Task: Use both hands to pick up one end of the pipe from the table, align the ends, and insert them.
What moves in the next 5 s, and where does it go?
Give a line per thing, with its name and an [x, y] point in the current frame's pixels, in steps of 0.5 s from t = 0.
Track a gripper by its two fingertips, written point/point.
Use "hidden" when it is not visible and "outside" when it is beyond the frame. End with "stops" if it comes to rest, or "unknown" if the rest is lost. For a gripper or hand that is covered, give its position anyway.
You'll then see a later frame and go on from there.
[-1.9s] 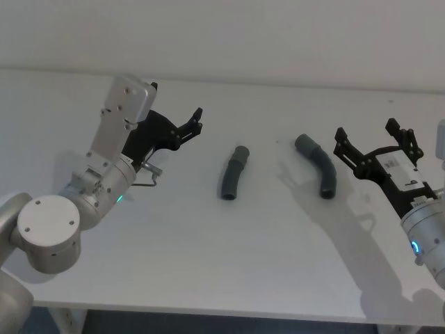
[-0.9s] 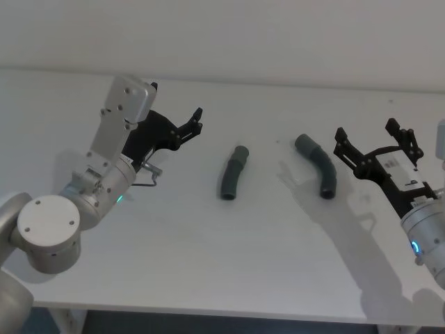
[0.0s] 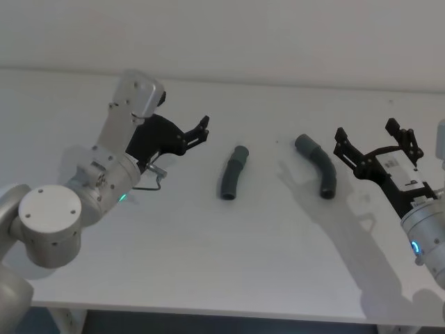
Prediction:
robot's left gripper: [167, 96]/[207, 122] [185, 114]/[221, 141] [215, 136]/[248, 160] [228, 142]/[260, 165] [227, 145]/[260, 168] [226, 149]/[259, 172] [226, 152]/[258, 175] [225, 153]/[258, 176] [224, 157]/[254, 180] [229, 162]/[248, 177] [232, 165]/[243, 175]

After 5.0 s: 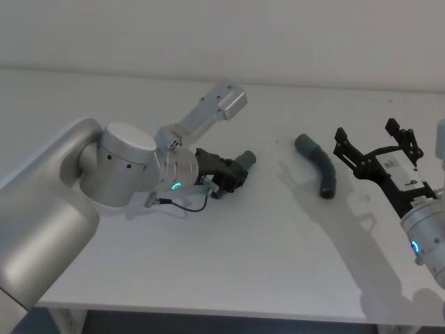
robot's right gripper: [340, 130]/[388, 120] [325, 136]/[372, 122] [315, 143]/[359, 130] [312, 148]/[355, 136] [306, 155]/[348, 144] [303, 159]/[345, 148] [303, 161]/[344, 150] [303, 164]/[344, 153] [308, 164]/[338, 156] [318, 162]/[329, 159] [319, 160]/[329, 157]

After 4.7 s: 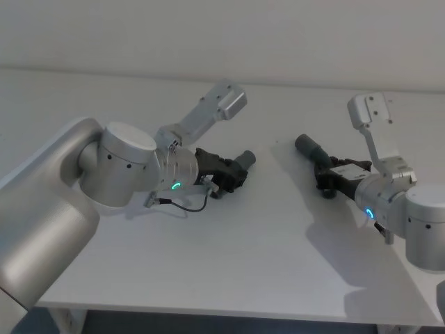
gray hose with white connector: [235, 171] [235, 159] [236, 148] [234, 139] [226, 143] [231, 149] [233, 157] [235, 164] [235, 170] [232, 173] [230, 174]
curved gray hose: [322, 164] [323, 151] [323, 137] [324, 131] [325, 154] [325, 169] [326, 173] stops
robot's left gripper: [231, 166]/[243, 175] [229, 160]/[240, 169] [233, 136]/[243, 148] [237, 133]/[244, 147] [227, 137]/[232, 151] [232, 143]/[236, 158] [241, 157]/[243, 172] [242, 161]/[244, 176] [238, 166]/[240, 181] [235, 169]/[237, 184] [232, 169]/[234, 184]
robot's right gripper: [319, 162]/[329, 159] [320, 152]/[330, 150] [322, 128]/[332, 125] [321, 129]/[331, 124] [320, 154]/[328, 146] [324, 174]/[331, 165] [325, 177]/[331, 168] stops

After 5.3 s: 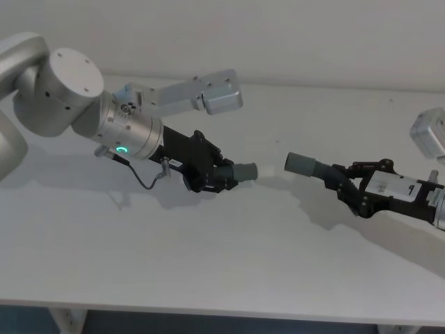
gray hose with white connector: [229, 173] [234, 169] [238, 167] [239, 169] [232, 170] [229, 165] [233, 160] [235, 157] [238, 155] [240, 156] [243, 155]
curved gray hose: [326, 174] [326, 176] [325, 177] [326, 177] [326, 177] [326, 175] [324, 171] [324, 171] [324, 168] [323, 164] [323, 164]
robot's left gripper: [231, 169]/[234, 184] [236, 165]/[239, 180] [241, 162]/[245, 177] [242, 164]/[245, 179] [234, 165]/[237, 180] [230, 159]/[234, 174] [235, 154]/[240, 169] [237, 151]/[242, 166] [239, 150]/[244, 165] [241, 151]/[245, 165] [245, 146]/[249, 161]
robot's right gripper: [326, 179]/[332, 170] [325, 182]/[331, 172] [325, 183]/[330, 174] [325, 183]/[331, 174] [326, 183]/[331, 174] [325, 180]/[331, 171] [324, 175]/[330, 166] [324, 176]/[330, 167] [324, 172]/[330, 164] stops

